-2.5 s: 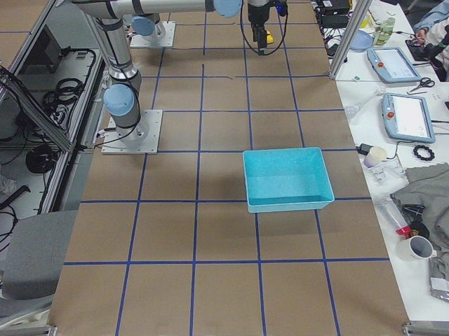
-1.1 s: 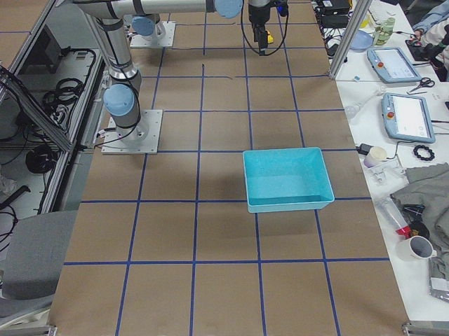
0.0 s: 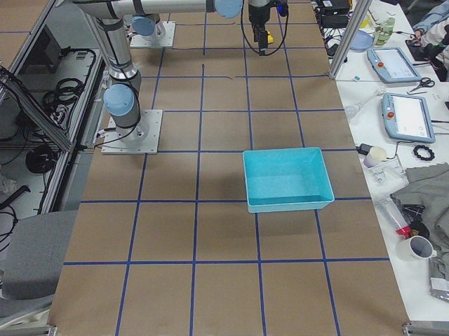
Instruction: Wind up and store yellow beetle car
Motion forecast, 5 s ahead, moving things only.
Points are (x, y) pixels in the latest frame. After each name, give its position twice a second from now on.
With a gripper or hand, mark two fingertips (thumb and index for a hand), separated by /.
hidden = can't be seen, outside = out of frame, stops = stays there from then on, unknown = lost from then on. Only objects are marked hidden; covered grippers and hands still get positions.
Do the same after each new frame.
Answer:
robot's left gripper: outside outside outside outside (254, 7)/(269, 8) (258, 22)/(272, 19) (260, 33)/(273, 29) (259, 37)/(272, 34) (259, 39)/(271, 37) (265, 38)/(271, 37) (270, 39)/(277, 37)

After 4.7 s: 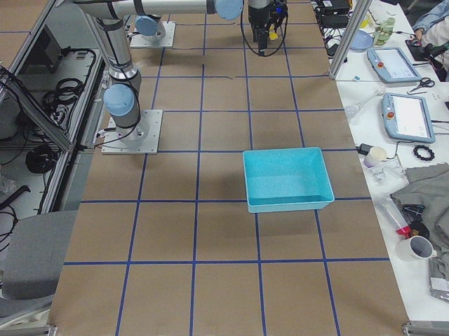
yellow toy beetle car: (272, 34) (273, 39) (273, 42) (271, 42) (270, 42) (269, 40) (269, 35) (268, 31) (267, 44) (268, 82) (268, 120)
robot's left gripper: (267, 37)/(273, 35) (270, 42)/(277, 40) (266, 46)/(273, 46) (265, 48)/(272, 48) (265, 47)/(272, 47) (265, 42)/(272, 42) (264, 37)/(271, 37) (263, 33)/(269, 33) (262, 30)/(271, 30) (265, 20)/(278, 19) outside

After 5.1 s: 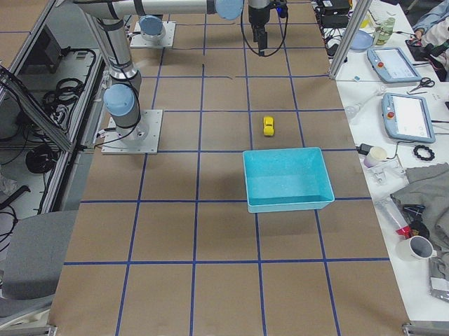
yellow toy beetle car: (268, 126) (266, 136) (265, 143) (265, 143) (265, 143) (265, 143) (265, 143) (265, 143) (266, 143) (270, 141) (277, 141)
robot's right gripper: (257, 43)/(261, 56) (257, 43)/(261, 56) (257, 43)/(262, 56) (260, 54)/(271, 66) (264, 87)/(281, 95) (263, 118)/(283, 120) (256, 129)/(275, 128) (254, 138)/(272, 136) (256, 142)/(273, 140) (261, 143)/(270, 142) (272, 132)/(282, 130)

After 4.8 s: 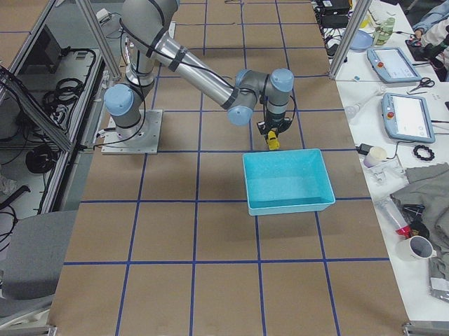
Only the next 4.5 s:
yellow toy beetle car: (272, 140) (284, 141) (284, 158) (278, 171) (273, 184) stops
human hand: (420, 37)/(415, 39) (420, 37)/(415, 39) (420, 37)/(415, 39) (420, 37)/(415, 39) (418, 36)/(413, 38) (380, 8)/(374, 7) (393, 18)/(387, 17) (409, 30)/(404, 30) (419, 37)/(414, 39) (419, 37)/(414, 39)
robot's right gripper: (267, 138)/(276, 136) (280, 131)/(290, 129) (275, 162)/(286, 160) (268, 179)/(278, 178) (266, 181)/(276, 180) (268, 175)/(282, 173) (269, 130)/(291, 133) (263, 76)/(282, 82) (250, 46)/(261, 57) (246, 44)/(254, 55)

